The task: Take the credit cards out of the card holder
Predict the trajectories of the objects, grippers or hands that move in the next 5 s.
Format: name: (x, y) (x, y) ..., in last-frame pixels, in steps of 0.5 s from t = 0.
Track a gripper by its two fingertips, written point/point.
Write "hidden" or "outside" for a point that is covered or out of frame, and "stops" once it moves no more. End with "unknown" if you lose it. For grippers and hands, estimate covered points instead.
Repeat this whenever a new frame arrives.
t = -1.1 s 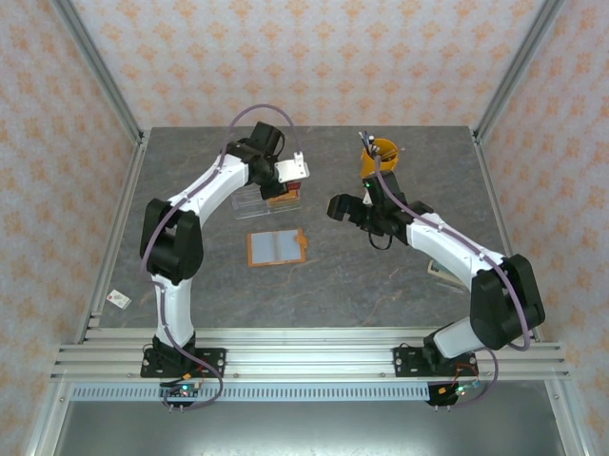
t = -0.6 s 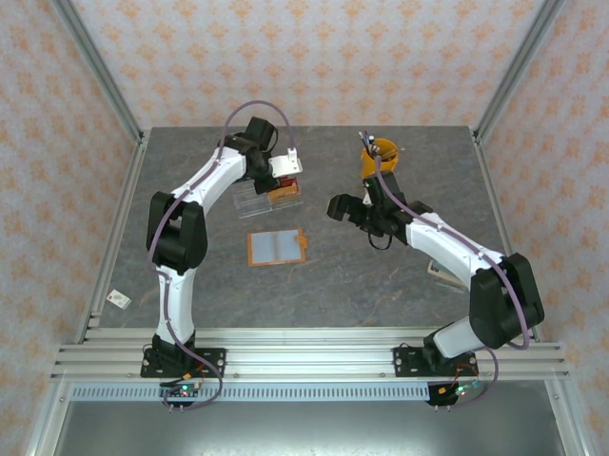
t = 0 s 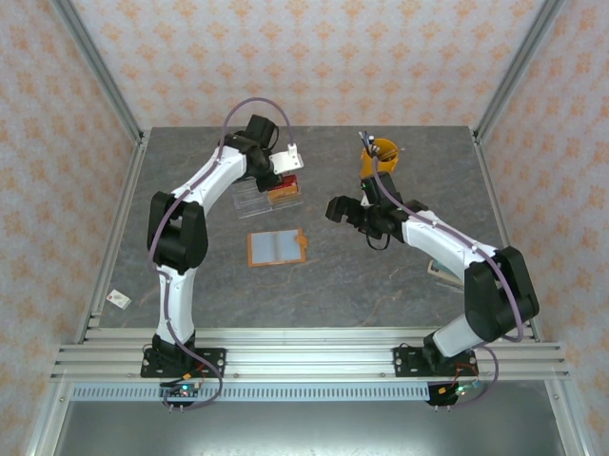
robot's left gripper: (278, 180)/(278, 181) (280, 181)/(280, 182) (279, 179)/(280, 181) (276, 172)/(279, 179) (244, 152)/(252, 156) (221, 201)/(234, 199) (234, 230)/(248, 225) (248, 247)/(256, 244) (254, 251)/(257, 250) (257, 250)/(258, 249) (260, 248)/(260, 248)
robot's right gripper: (331, 213)/(359, 225) (330, 214)/(358, 225) (330, 213)/(358, 225) (330, 214)/(357, 225) (318, 225)/(344, 234) (295, 246)/(310, 250) (290, 244)/(301, 247) (289, 243)/(300, 247) (293, 244)/(303, 247) (294, 247)/(304, 249) (284, 249)/(294, 251)

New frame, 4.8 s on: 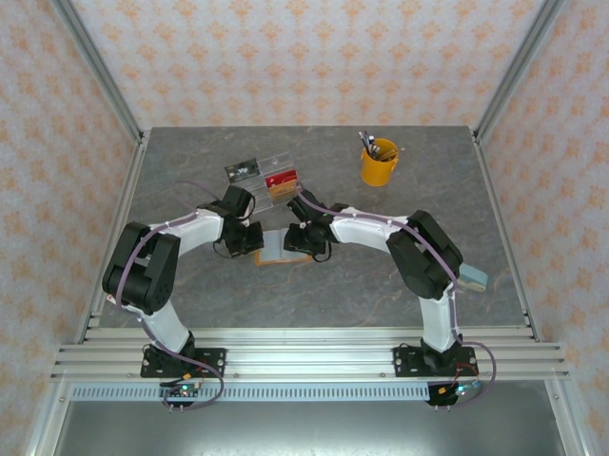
robot's left gripper: (259, 248)/(260, 248) (260, 248)/(260, 248) (260, 248)/(260, 248) (261, 247)/(261, 247) (262, 247)/(262, 247) (262, 247)/(262, 246) (229, 224)/(244, 219) (158, 212)/(193, 196) (155, 224)/(190, 214) (174, 217)/(208, 212) (180, 219)/(213, 215)
robot's right gripper: (289, 248)/(299, 250) (273, 245)/(283, 247) (298, 238)/(307, 241) (301, 245)/(309, 247) (289, 244)/(295, 246) (279, 241)/(283, 242) (278, 219)/(295, 223) (385, 174)/(420, 187) (434, 209)/(467, 224) (426, 206)/(458, 219) (413, 208)/(445, 217)

